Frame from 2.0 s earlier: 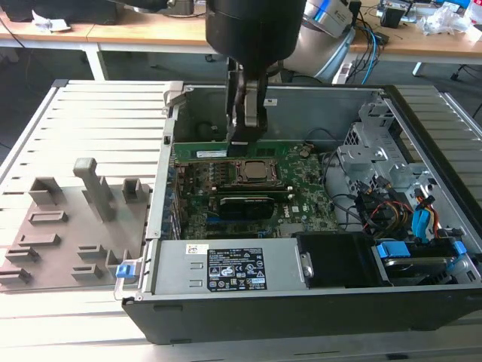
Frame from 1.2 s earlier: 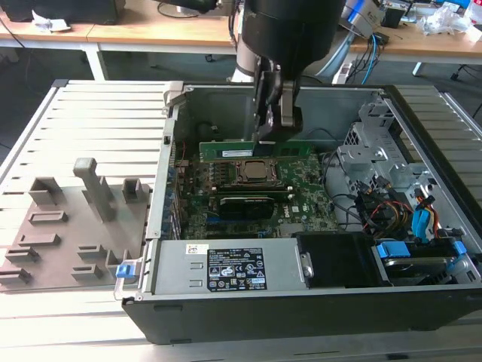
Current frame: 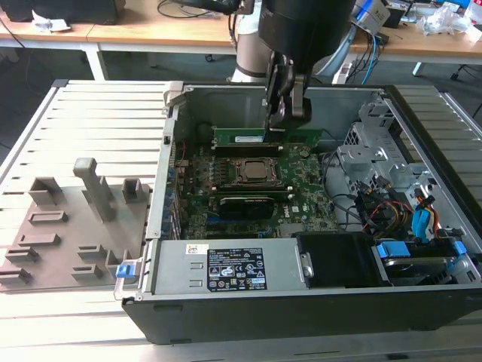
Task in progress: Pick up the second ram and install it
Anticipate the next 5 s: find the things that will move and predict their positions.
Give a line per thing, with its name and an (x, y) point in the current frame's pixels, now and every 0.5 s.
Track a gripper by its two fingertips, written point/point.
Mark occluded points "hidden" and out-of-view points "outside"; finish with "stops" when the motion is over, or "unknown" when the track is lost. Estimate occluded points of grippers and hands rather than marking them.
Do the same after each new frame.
green RAM stick: (268, 138) (273, 138) (276, 141) (279, 144) (281, 148) (284, 152) (285, 153) (285, 154) (285, 154) (285, 157) (284, 160)
gripper: (266, 150)/(267, 153) (272, 149)/(272, 152) (275, 152)/(275, 154) (277, 156)/(277, 158) (279, 159)/(279, 161) (281, 162)/(282, 165) (284, 164)/(284, 166) (284, 164)/(284, 166) (283, 165)/(284, 167) (283, 166)/(283, 168) (282, 170)/(282, 172)

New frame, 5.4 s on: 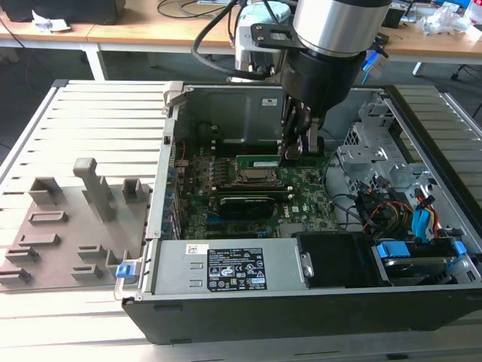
green RAM stick: (283, 162) (282, 165) (281, 170) (280, 173) (279, 176) (277, 181) (276, 184) (275, 187) (274, 189) (273, 189) (272, 179)
gripper: (282, 172)/(282, 174) (281, 175)/(281, 177) (280, 180)/(280, 182) (280, 182)/(280, 184) (279, 186)/(279, 188) (278, 189)/(279, 191) (278, 192)/(278, 194) (277, 194)/(278, 196) (277, 196)/(277, 198) (276, 196)/(276, 198) (274, 182)/(274, 184)

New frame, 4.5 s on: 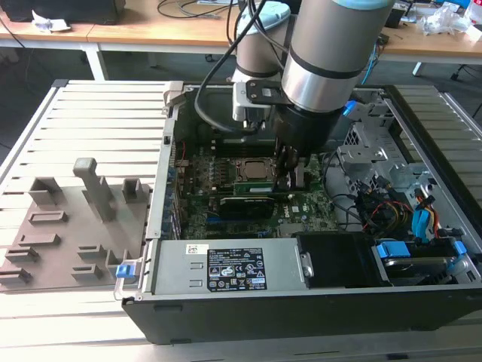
green RAM stick: (273, 189) (272, 179) (268, 172) (265, 169) (263, 169) (262, 171) (262, 174) (262, 176) (262, 179) (258, 180) (255, 182)
gripper: (276, 196)/(276, 198) (274, 182)/(274, 184) (268, 179)/(269, 181) (265, 175)/(265, 177) (264, 176)/(265, 177) (264, 178)/(264, 180) (264, 180)/(264, 182) (263, 182)/(264, 184) (263, 185)/(263, 187) (257, 187)/(257, 189) (256, 188)/(256, 190)

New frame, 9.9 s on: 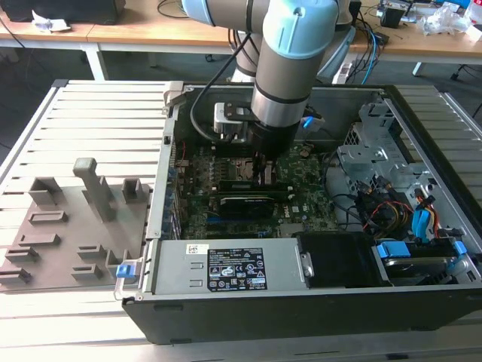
gripper: (255, 192)/(255, 193) (255, 192)/(256, 194) (256, 185)/(256, 189) (257, 176)/(257, 176) (257, 176)/(257, 176) (264, 176)/(264, 176) (281, 183)/(281, 184) (280, 189)/(280, 189) (277, 187)/(277, 187) (257, 187)/(257, 188) (237, 188)/(237, 189)

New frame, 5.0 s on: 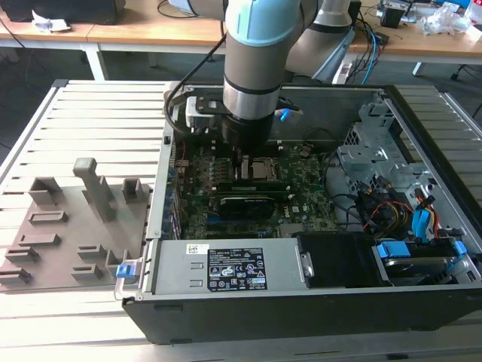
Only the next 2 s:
gripper: (237, 188)/(237, 189) (236, 189)/(236, 190) (241, 188)/(241, 188) (250, 181)/(250, 181) (251, 173)/(251, 174)

